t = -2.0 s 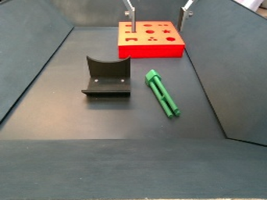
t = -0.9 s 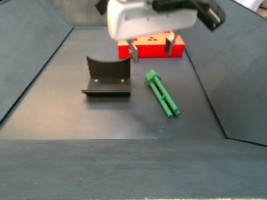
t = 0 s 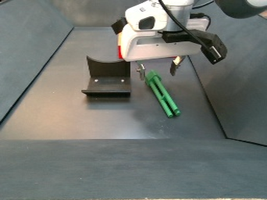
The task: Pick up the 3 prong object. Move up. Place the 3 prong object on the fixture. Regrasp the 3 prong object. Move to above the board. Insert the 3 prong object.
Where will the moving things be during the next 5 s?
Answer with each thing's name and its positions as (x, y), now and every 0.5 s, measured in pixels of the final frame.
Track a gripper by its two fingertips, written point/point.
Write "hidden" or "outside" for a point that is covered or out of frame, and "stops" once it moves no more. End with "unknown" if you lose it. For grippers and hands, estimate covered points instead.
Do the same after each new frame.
green three-prong object: (162, 93) (162, 93) (163, 93) (164, 92) (166, 91) (169, 91) (170, 78) (172, 65) (176, 47) (180, 28) (164, 36)
gripper: (143, 78)/(169, 74) (139, 76)/(166, 73) (141, 80)/(167, 77) (148, 83)/(160, 81) (150, 81)/(162, 79) (152, 81)/(164, 80) (153, 70)/(165, 68) (153, 58)/(166, 57) (155, 43)/(168, 42) (157, 23)/(172, 23) (146, 36)/(163, 37)

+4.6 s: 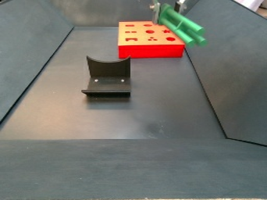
green three-prong object: (181, 25) (160, 39) (139, 52) (118, 50) (108, 30) (108, 27) (110, 30) (111, 34) (110, 54) (110, 61) (109, 63)
gripper: (157, 24)/(172, 24) (143, 39)/(159, 40) (126, 49)/(144, 50) (110, 47)/(128, 48) (101, 19)/(116, 20) (101, 15)/(116, 15) (102, 13)/(117, 13) (102, 11)/(117, 11) (103, 34)/(117, 34) (104, 42)/(117, 43) (98, 43)/(122, 43)

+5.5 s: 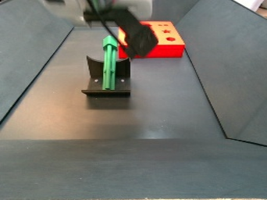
gripper: (92, 26)/(123, 27) outside outside outside outside outside outside outside outside stops

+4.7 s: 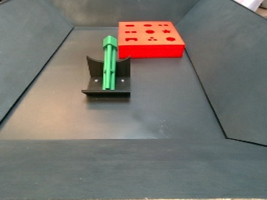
green three-prong object: (109, 63) (109, 63) (109, 63) (109, 63) (109, 63) (109, 63) (108, 58) (106, 54) (102, 41) (97, 17) (93, 3)
gripper: outside outside outside outside outside (94, 27)/(127, 24) (95, 47)/(125, 44) (103, 56)/(116, 55) (97, 35)/(111, 35) (92, 9)/(107, 10) outside

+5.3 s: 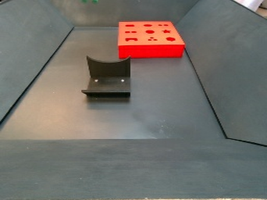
green three-prong object: (90, 0) hidden hidden hidden hidden hidden hidden (144, 1) (143, 2) (140, 2) (139, 2)

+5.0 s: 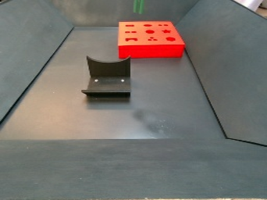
green three-prong object: (139, 2) (145, 3) (149, 5) (154, 6) (155, 9) (155, 11) (155, 13) (155, 14) (155, 15) (155, 16) (156, 17)
gripper: outside outside outside outside outside (151, 1)/outside (151, 5)/(156, 3) (151, 5)/(155, 3) (151, 6)/(155, 3) (151, 7)/(156, 4) (152, 9)/(157, 7)

